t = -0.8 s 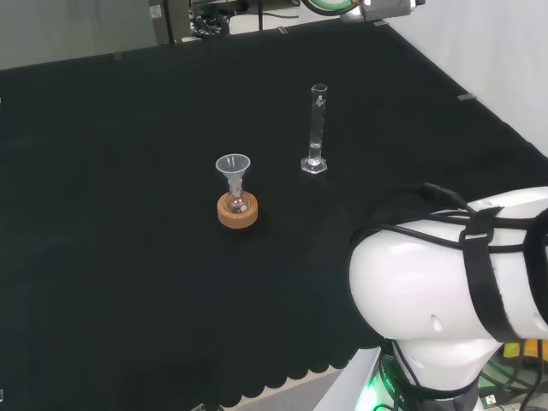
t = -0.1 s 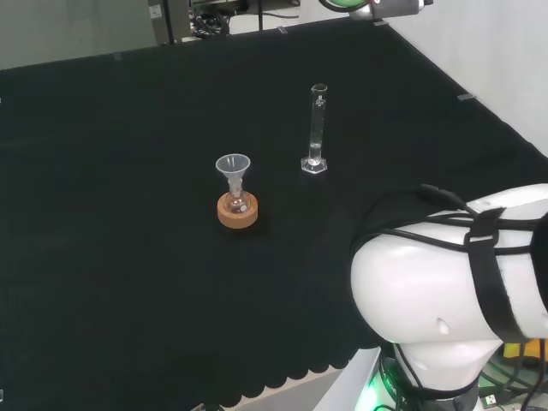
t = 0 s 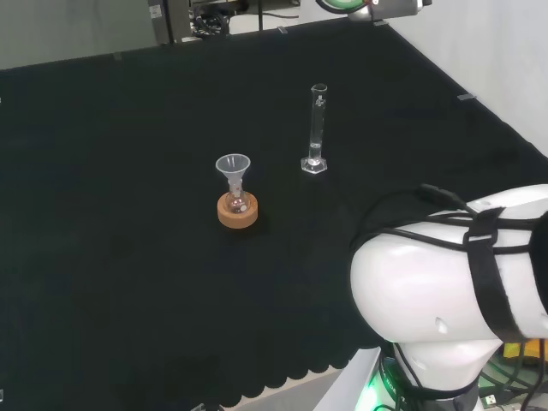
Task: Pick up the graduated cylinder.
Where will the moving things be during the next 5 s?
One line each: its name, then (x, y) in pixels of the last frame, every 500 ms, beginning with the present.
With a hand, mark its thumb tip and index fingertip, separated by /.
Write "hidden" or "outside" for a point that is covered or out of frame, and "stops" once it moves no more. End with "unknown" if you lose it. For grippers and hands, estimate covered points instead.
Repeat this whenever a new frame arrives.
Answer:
white and black robot hand: outside outside (295, 15)/(301, 3) (307, 41)/(314, 19) (320, 67)/(327, 34) (342, 62)/(354, 25) (355, 38)/(360, 2) (341, 86)/(345, 52) (332, 111)/(333, 78) (326, 120)/(324, 87) (321, 125)/(320, 92)

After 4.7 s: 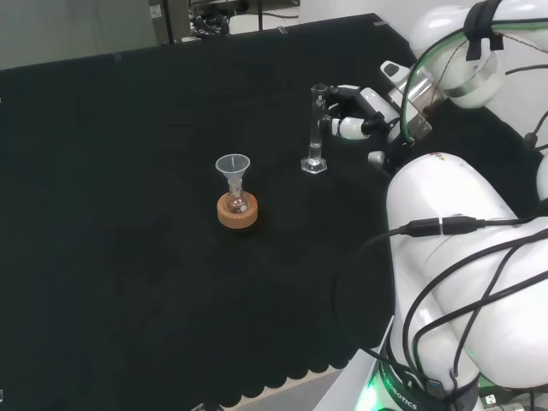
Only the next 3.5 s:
white and black robot hand: (323, 123)/(321, 91) (320, 126)/(319, 93) (318, 128)/(318, 96) (315, 131)/(316, 98) (310, 135)/(307, 104) (308, 135)/(305, 112) (309, 132)/(307, 111) (310, 128)/(308, 111)

